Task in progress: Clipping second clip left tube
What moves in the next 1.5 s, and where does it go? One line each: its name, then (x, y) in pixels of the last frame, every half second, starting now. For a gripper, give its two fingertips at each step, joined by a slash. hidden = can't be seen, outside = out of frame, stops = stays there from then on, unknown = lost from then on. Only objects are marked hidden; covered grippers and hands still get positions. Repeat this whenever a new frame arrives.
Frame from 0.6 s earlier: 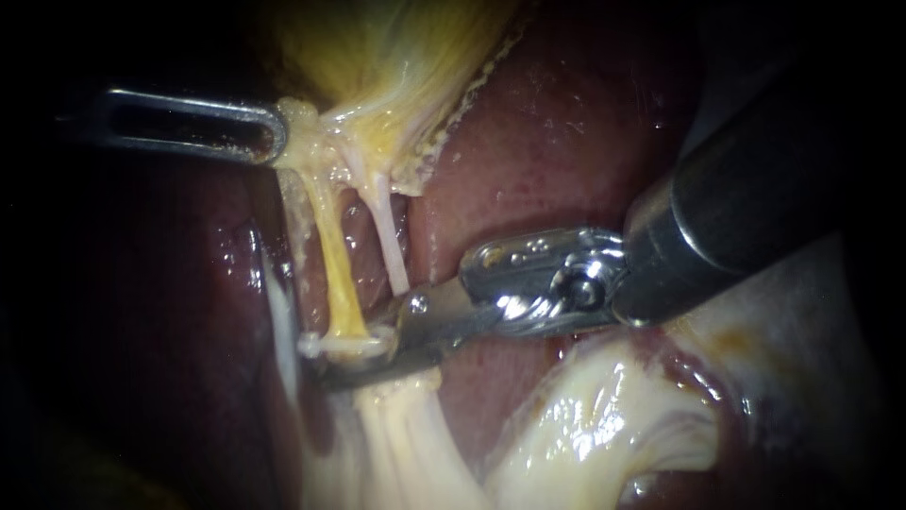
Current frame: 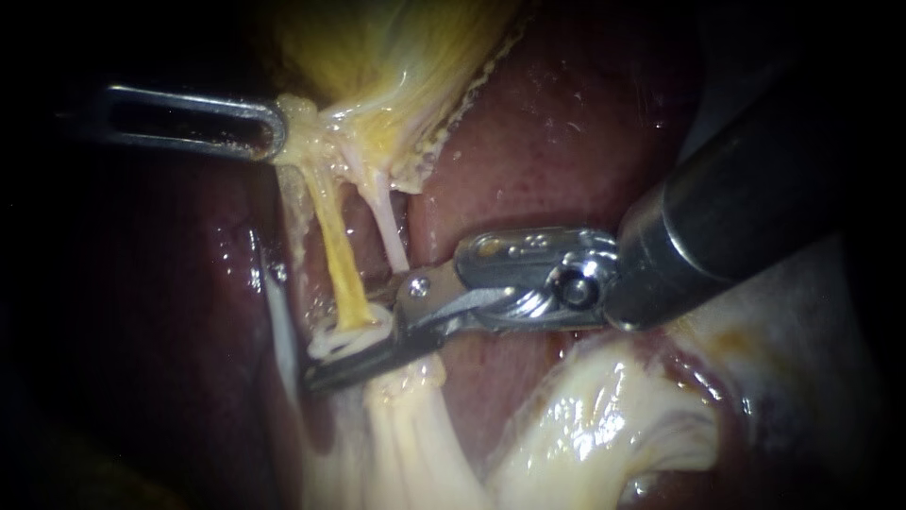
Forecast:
white plastic clip: (351, 337) (344, 313) (360, 331) (348, 334)
right gripper: (306, 385)/(313, 353) (285, 354)/(297, 306) (309, 377)/(309, 322) (292, 363)/(297, 320)

